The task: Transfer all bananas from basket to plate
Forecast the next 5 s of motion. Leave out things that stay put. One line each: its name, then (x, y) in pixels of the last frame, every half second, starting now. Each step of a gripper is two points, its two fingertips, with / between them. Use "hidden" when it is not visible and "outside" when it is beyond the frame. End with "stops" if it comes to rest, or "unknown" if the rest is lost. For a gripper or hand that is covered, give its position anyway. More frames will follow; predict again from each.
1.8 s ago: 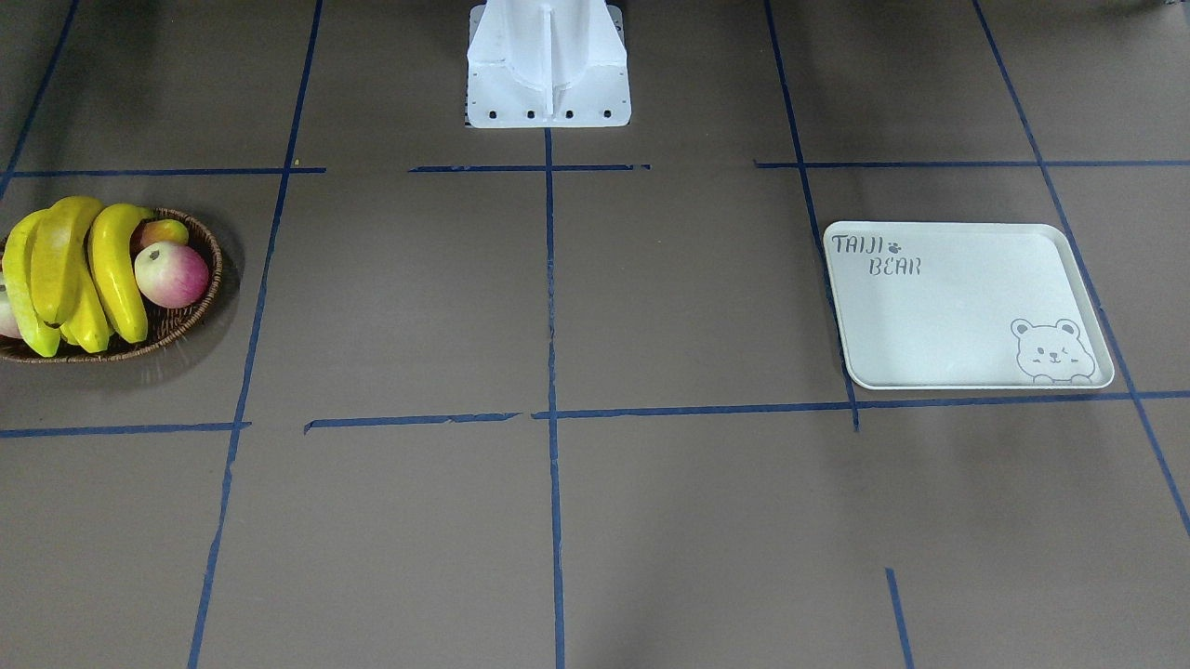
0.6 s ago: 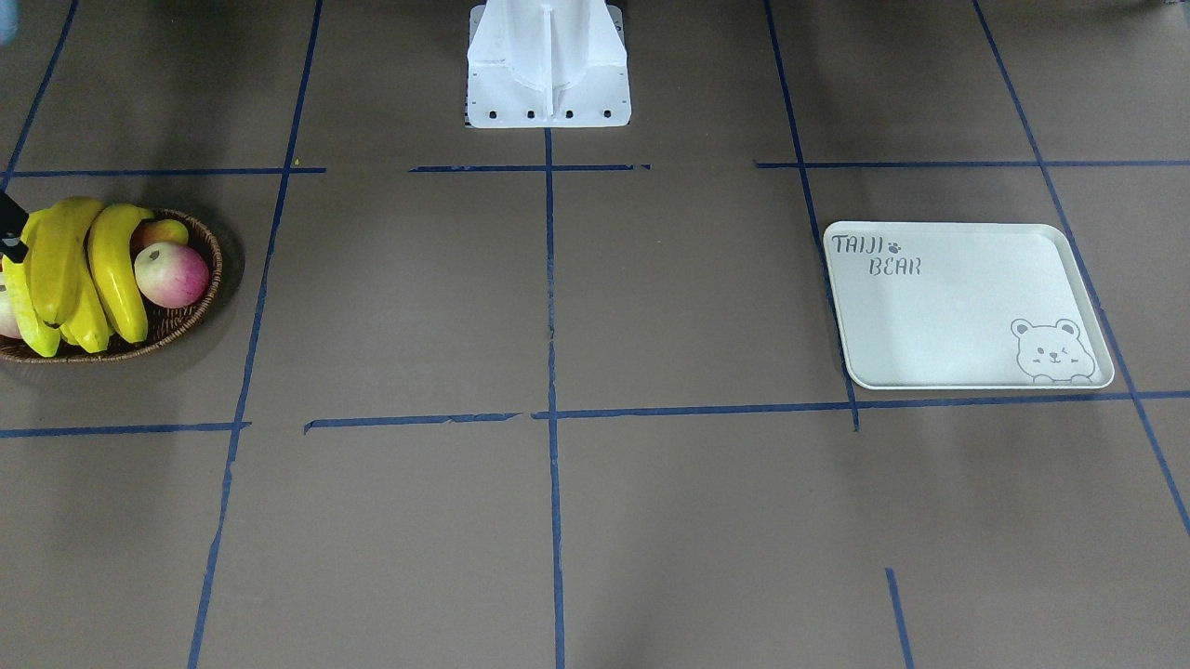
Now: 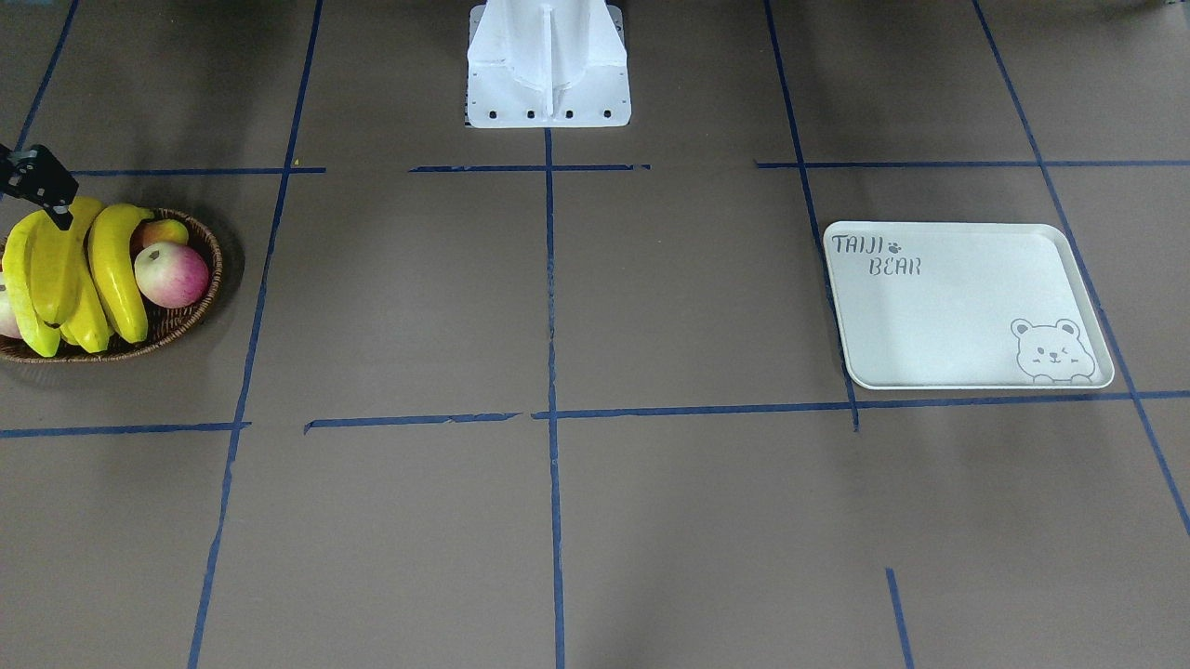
dark yellow banana: (58, 258) (56, 258) (55, 258) (53, 257) (52, 253) (32, 236) (55, 232) (170, 251) (325, 262) (430, 289) (535, 317)
robot's left gripper: outside outside outside outside outside outside outside outside outside outside/(1157, 288) (1060, 314)/(1005, 304)
robot's right gripper: (83, 224)/outside (98, 219)/(24, 215) (90, 216)/(28, 213) (87, 219)/(32, 216) (80, 217)/(44, 216) (45, 190)/(6, 190) (72, 179)/(32, 184) (173, 215)/(137, 224) (350, 217)/(317, 225) (475, 264)/(446, 273) (552, 277)/(524, 287)

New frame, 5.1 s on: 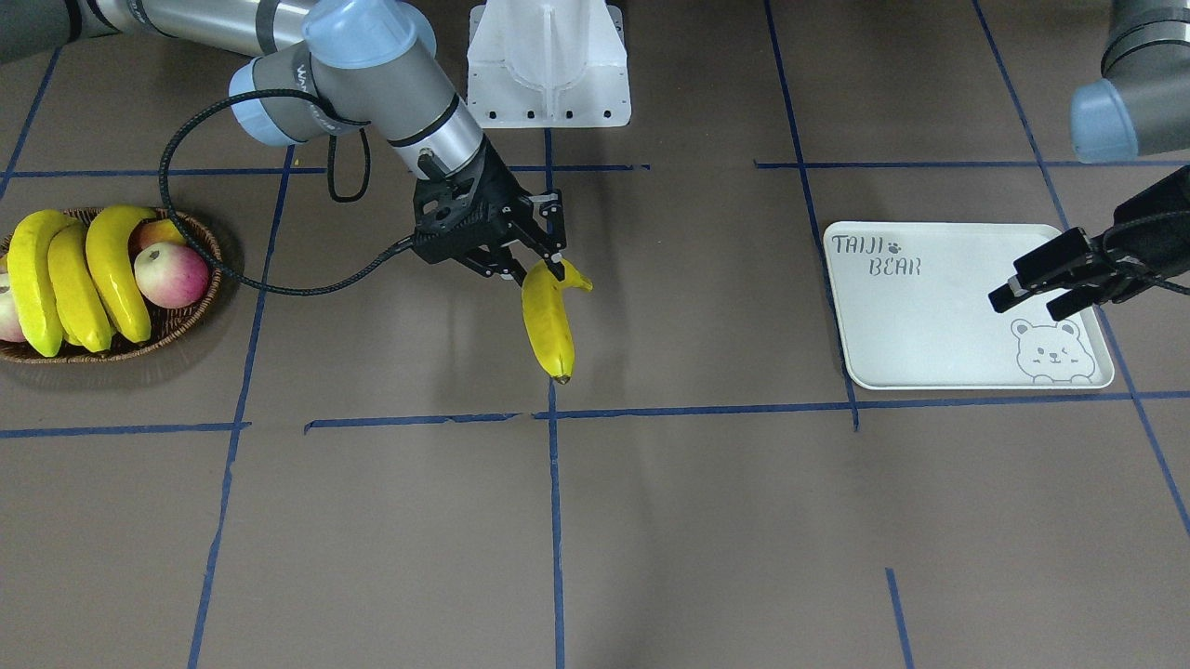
dark yellow banana: (547, 320) (593, 311) (639, 302) (686, 293) (694, 286) (698, 281) (702, 281) (719, 286) (745, 293) (814, 298) (914, 302)
robot's left gripper: (1049, 315)/(995, 306) (950, 313)/(901, 309) (821, 315)/(766, 309) (766, 310)/(708, 300) (721, 303)/(663, 293) (697, 300)/(657, 292) (690, 300)/(666, 296) (692, 302)/(671, 298) (733, 318)/(713, 317) (859, 341)/(843, 345) (986, 328)/(973, 336)
robot's right gripper: (560, 277)/(531, 288) (635, 283)/(606, 292) (679, 268)/(649, 278) (699, 250)/(670, 261) (709, 240)/(679, 253) (712, 237)/(682, 250) (716, 233)/(685, 247) (733, 212)/(662, 247) (690, 220)/(619, 254) (574, 287)/(507, 307) (470, 311)/(395, 320)

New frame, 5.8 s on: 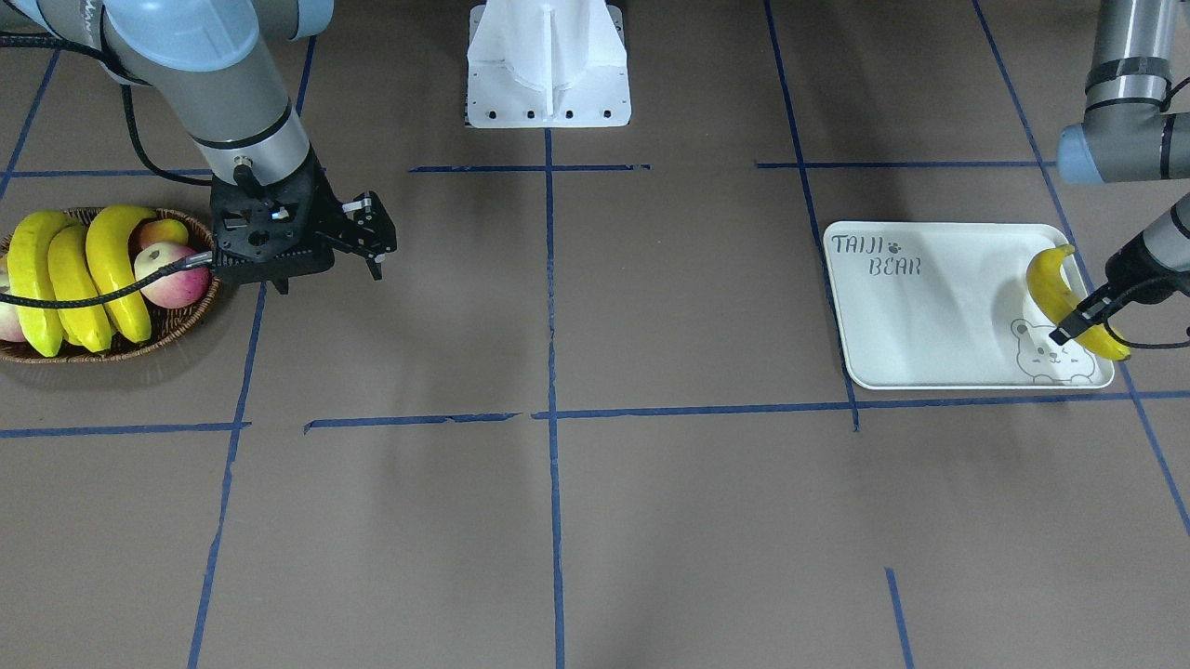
robot's left gripper: (1068, 331)/(1055, 340) (1073, 330)/(1057, 340) (1123, 316)/(1087, 337) (1136, 327)/(1103, 343) stops
robot's right gripper: (374, 274)/(289, 288) (375, 275)/(290, 289) (367, 275)/(282, 288) (280, 251)/(193, 267) (152, 219)/(60, 232) (79, 216)/(0, 224) (59, 247)/outside (62, 239)/(3, 245) (50, 232)/outside stops

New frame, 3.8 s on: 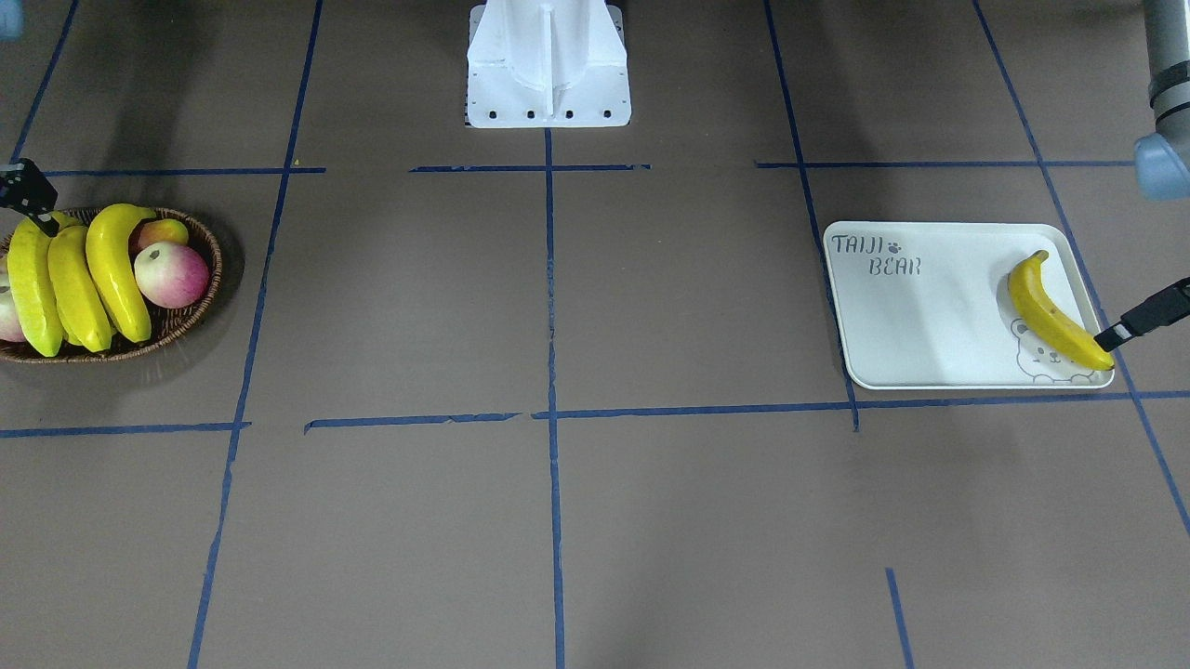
long bright yellow banana: (32, 282) (30, 283) (28, 284) (25, 287) (17, 304) (9, 320) (13, 332) (120, 307) (289, 313) (427, 322) (558, 330)
robot's left gripper: (1133, 332)/(1100, 346) (1133, 332)/(1100, 346) (1132, 332)/(1099, 347) (1132, 333)/(1099, 347) (1132, 333)/(1098, 347) (1130, 336)/(1096, 351) (1125, 342)/(1090, 352) (1075, 347)/(1033, 342) (971, 357)/(933, 359) (862, 354)/(830, 372) (743, 335)/(706, 356)
robot's right gripper: (54, 233)/outside (47, 234)/outside (45, 238)/outside (45, 240)/outside (37, 243)/(9, 246) outside outside (136, 260)/(108, 276) (326, 263)/(300, 280) (506, 273)/(480, 287) (616, 291)/(589, 302)

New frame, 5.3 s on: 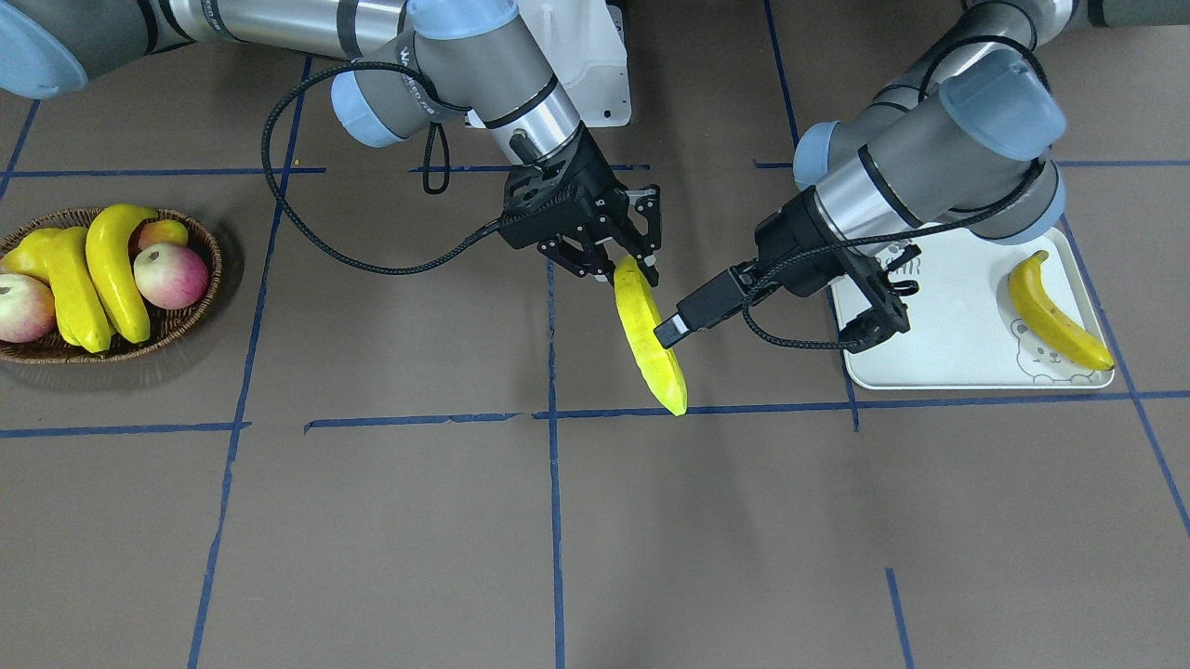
long bright yellow banana: (647, 336) (657, 330) (667, 323) (698, 327) (729, 331) (761, 334) (852, 330) (947, 326) (1009, 325) (1026, 330) (1030, 331)
robot's left gripper: (701, 325)/(660, 342) (669, 322)/(627, 337) (656, 330)/(630, 340) (654, 334)/(637, 340) (664, 338)/(649, 344) (744, 357)/(733, 366) (869, 368)/(860, 377) (969, 346)/(958, 355) (1008, 341)/(995, 351) (1041, 343)/(1026, 354) (1081, 336)/(1050, 358)
robot's right gripper: (654, 284)/(627, 293) (670, 270)/(642, 280) (671, 268)/(644, 278) (676, 262)/(642, 276) (687, 236)/(614, 267) (566, 237)/(495, 262) (420, 236)/(340, 249) (342, 234)/(258, 247) (332, 233)/(247, 247) stops

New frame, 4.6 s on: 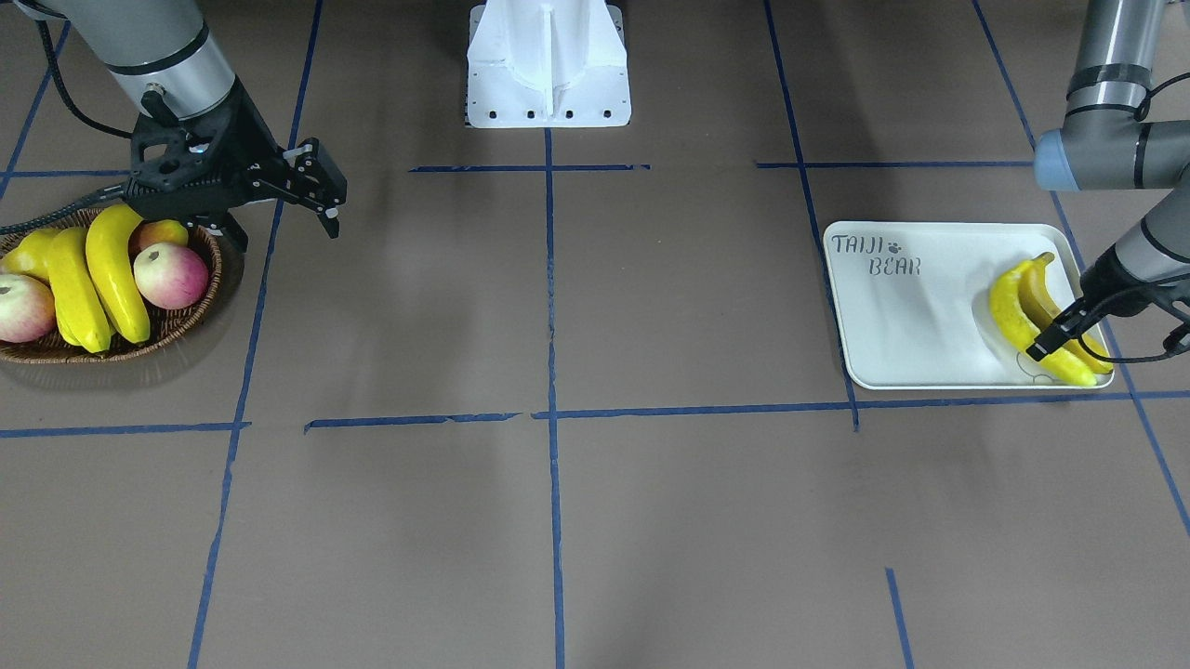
curved yellow banana: (113, 269) (113, 269) (113, 269) (113, 269) (113, 269) (113, 269) (122, 263) (122, 256) (113, 249) (93, 239) (125, 239)
pink apple: (171, 275) (171, 275) (171, 275) (171, 275) (171, 275) (171, 275) (179, 265) (178, 267) (169, 281) (160, 289) (153, 293)
robot's left gripper: (1049, 343)/(1033, 355) (1090, 330)/(1057, 354) (1074, 328)/(1038, 347) (1065, 332)/(1027, 348) (1062, 325)/(1024, 339) (1061, 324)/(1022, 337) (1061, 325)/(1022, 338) (1061, 325)/(1023, 339) (1060, 327)/(1021, 341) (1055, 328)/(1016, 342) (1048, 327)/(1007, 339)
robot's right gripper: (332, 233)/(248, 247) (327, 234)/(242, 248) (256, 217)/(171, 233) (171, 205)/(90, 218) (131, 226)/(67, 228) (129, 241)/(70, 241) (152, 245)/(97, 245) (147, 248)/(117, 248) (140, 236)/(110, 237) (98, 230)/(67, 233) (137, 229)/(105, 237)

